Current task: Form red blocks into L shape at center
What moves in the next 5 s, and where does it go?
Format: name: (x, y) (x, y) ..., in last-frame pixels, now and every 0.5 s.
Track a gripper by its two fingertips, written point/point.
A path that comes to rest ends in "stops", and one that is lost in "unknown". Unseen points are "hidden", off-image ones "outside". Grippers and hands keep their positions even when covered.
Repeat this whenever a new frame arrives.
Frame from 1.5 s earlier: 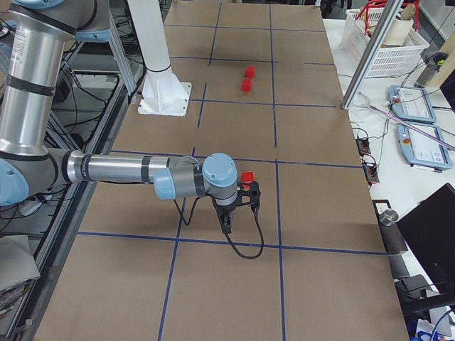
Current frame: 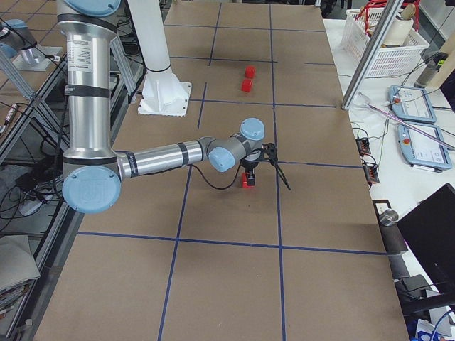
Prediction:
red block: (248, 179) (248, 180) (248, 180) (248, 170) (247, 152) (243, 130) (238, 107) (235, 97) stops
robot's right gripper: (246, 166)/(249, 184) (247, 166)/(249, 183) (246, 171)/(249, 187) (246, 172)/(247, 185) (246, 143)/(247, 152) (240, 107)/(240, 115) (236, 94)/(235, 101) stops

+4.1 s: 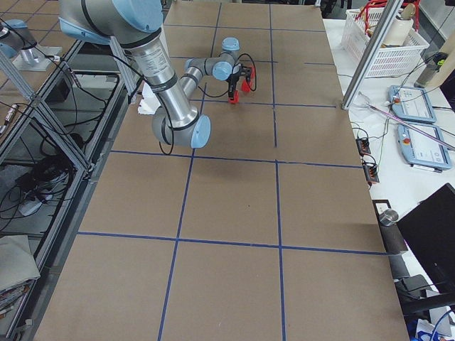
robot's left gripper: outside outside outside outside outside outside (255, 7)/(251, 12) (252, 33)/(249, 36) (246, 60)/(241, 65) (246, 71)/(242, 79) (246, 78)/(243, 86)
robot's right gripper: (233, 93)/(232, 100) (233, 94)/(232, 100) (233, 95)/(232, 101) (233, 94)/(231, 102) (234, 86)/(232, 97) (238, 73)/(236, 85) (246, 72)/(243, 86) (243, 89)/(241, 105) (238, 101)/(237, 117) stops

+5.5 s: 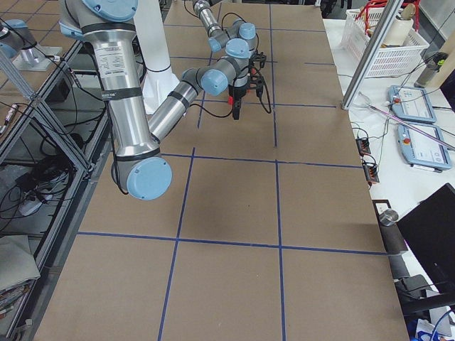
robot's left gripper: (246, 82)/(243, 89) (248, 84)/(247, 89) (248, 90)/(248, 95) (242, 94)/(243, 100) (241, 95)/(241, 101) (241, 95)/(241, 101) (241, 92)/(241, 101) (242, 87)/(243, 95) (250, 72)/(249, 80) (252, 64)/(251, 73) (252, 63)/(251, 72)

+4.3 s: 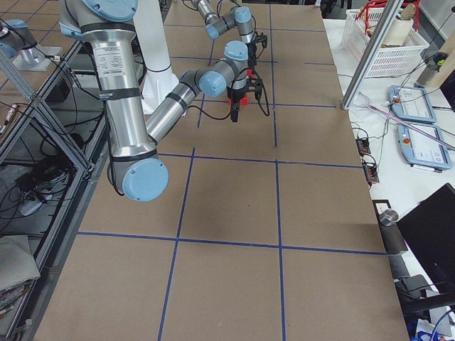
red block: (250, 72) (250, 72) (250, 72) (250, 72) (250, 72) (249, 71) (249, 71) (248, 73) (247, 79) (246, 85) (244, 90)
robot's left gripper: (252, 66)/(251, 75) (252, 63)/(251, 72) (251, 64)/(250, 73) (251, 65)/(250, 74) (250, 67)/(250, 75) (249, 70)/(249, 75) (247, 69)/(250, 74) (240, 72)/(246, 75) (236, 77)/(245, 78) (239, 84)/(248, 83) (236, 87)/(245, 86)

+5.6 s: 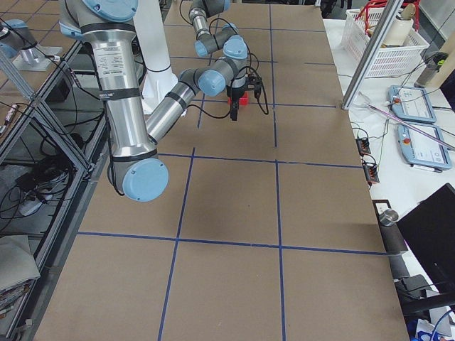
robot's left gripper: (235, 89)/(244, 89) (235, 90)/(244, 89) (233, 89)/(246, 88) (232, 88)/(247, 87) (231, 76)/(245, 78) (228, 55)/(237, 61) (233, 37)/(237, 45) (242, 17)/(242, 25) outside/(248, 4) outside outside
robot's right gripper: (236, 104)/(234, 120) (236, 104)/(234, 120) (236, 104)/(234, 120) (236, 104)/(234, 120) (236, 105)/(234, 121) (241, 118)/(237, 134) (244, 137)/(241, 154) (234, 161)/(233, 181) (224, 191)/(225, 215) (217, 202)/(217, 227) (217, 200)/(218, 225)

